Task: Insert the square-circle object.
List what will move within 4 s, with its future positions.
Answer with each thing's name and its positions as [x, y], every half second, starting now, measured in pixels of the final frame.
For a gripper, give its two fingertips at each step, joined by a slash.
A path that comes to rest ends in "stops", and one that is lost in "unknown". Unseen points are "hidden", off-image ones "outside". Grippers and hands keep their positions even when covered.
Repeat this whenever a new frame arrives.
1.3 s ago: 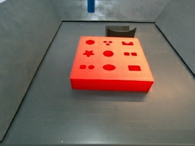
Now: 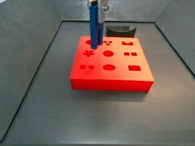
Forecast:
blue two-pronged peg: [96, 26] [95, 32] [94, 37] [94, 41] [88, 46] [86, 50] [87, 55] [83, 63] [79, 70]
red board with shaped holes: [111, 62] [111, 62] [111, 62] [111, 62] [111, 62] [111, 62] [111, 63] [107, 64] [103, 65]
gripper: [103, 22]/[91, 19] [100, 30]/[92, 25] [96, 36]/[93, 30] [92, 42]/[93, 35] [86, 46]/[88, 39] [86, 51]/[88, 44] [84, 55]/[86, 47] [87, 64]/[88, 57] [76, 71]/[78, 63]

